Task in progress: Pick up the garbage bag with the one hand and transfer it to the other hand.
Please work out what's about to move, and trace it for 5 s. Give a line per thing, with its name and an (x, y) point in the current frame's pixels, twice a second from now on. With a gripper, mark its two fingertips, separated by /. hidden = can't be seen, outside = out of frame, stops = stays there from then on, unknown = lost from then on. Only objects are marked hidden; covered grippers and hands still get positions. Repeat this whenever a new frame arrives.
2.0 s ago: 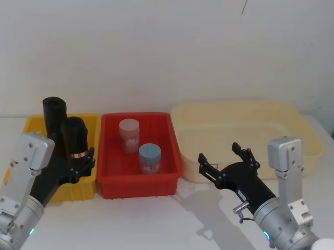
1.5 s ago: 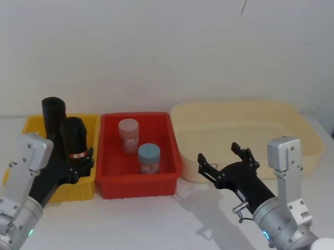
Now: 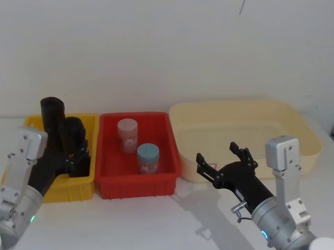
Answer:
black garbage bag roll: (77, 147) (77, 146) (78, 146) (77, 131) (83, 105) (116, 97) (153, 97) (177, 105) (193, 110) stops
robot's left gripper: (54, 128)/(89, 140) (61, 127)/(91, 138) (73, 129)/(91, 135) (74, 112)/(89, 117) (80, 80)/(95, 87) (113, 70)/(128, 78) (158, 74)/(172, 83) (189, 83)/(201, 93) (194, 87)/(206, 97) stops
robot's right gripper: (198, 153)/(231, 142) (198, 153)/(231, 142) (198, 153)/(231, 142) (198, 153)/(231, 142) (198, 153)/(231, 142) (198, 153)/(231, 142) (198, 153)/(231, 142) (198, 153)/(231, 142) (198, 153)/(231, 142) (198, 148)/(231, 135) (187, 142)/(221, 125)

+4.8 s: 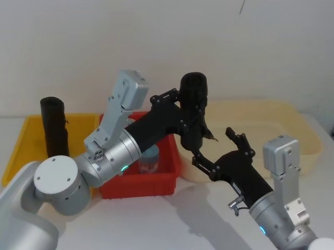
black garbage bag roll: (193, 112) (191, 111) (190, 111) (189, 110) (190, 111) (190, 111) (190, 111) (191, 111) (192, 112) (201, 108) (225, 98)
robot's left gripper: (196, 88)/(208, 98) (196, 88)/(208, 98) (196, 88)/(208, 98) (196, 88)/(208, 98) (196, 88)/(208, 98) (196, 88)/(208, 98) (196, 88)/(208, 98) (196, 88)/(208, 98) (194, 86)/(211, 100) (188, 82)/(217, 106) (188, 82)/(217, 106)
robot's right gripper: (192, 143)/(226, 127) (178, 144)/(211, 124) (165, 144)/(197, 123) (164, 137)/(196, 116) (173, 132)/(205, 114) (173, 130)/(205, 113) (166, 128)/(197, 111) (170, 124)/(190, 113) (172, 122)/(189, 113) (180, 117)/(197, 109) (202, 107)/(219, 102)

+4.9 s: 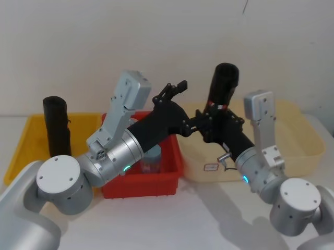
black garbage bag roll: (219, 100) (249, 92) (261, 120) (269, 119) stops
robot's left gripper: (188, 82)/(217, 106) (188, 82)/(217, 106) (188, 82)/(217, 106) (188, 82)/(217, 106) (175, 78)/(205, 101) (137, 78)/(171, 101) (94, 91)/(131, 112) (78, 100)/(116, 120) (74, 103)/(112, 122) stops
robot's right gripper: (197, 109)/(213, 104) (230, 99)/(247, 96) (254, 96)/(281, 93) (251, 92)/(283, 85) (227, 103)/(258, 92) (183, 127)/(212, 113) (154, 140)/(182, 124) (145, 148)/(173, 131) (141, 157)/(168, 137) (138, 159)/(164, 140) (132, 156)/(158, 141)

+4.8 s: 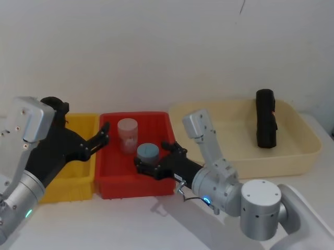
small jar with blue lid: (149, 158) (149, 158) (149, 158) (149, 158) (149, 158) (149, 157) (150, 152) (150, 147) (166, 136) (191, 121) (207, 112)
robot's right gripper: (134, 157)/(160, 141) (130, 155)/(155, 140) (132, 151)/(158, 137) (136, 145)/(162, 133) (135, 150)/(161, 137) (135, 151)/(160, 138) (134, 153)/(156, 142) (137, 145)/(154, 137) (143, 111)/(161, 104) (176, 90)/(195, 85) (205, 105)/(230, 99)

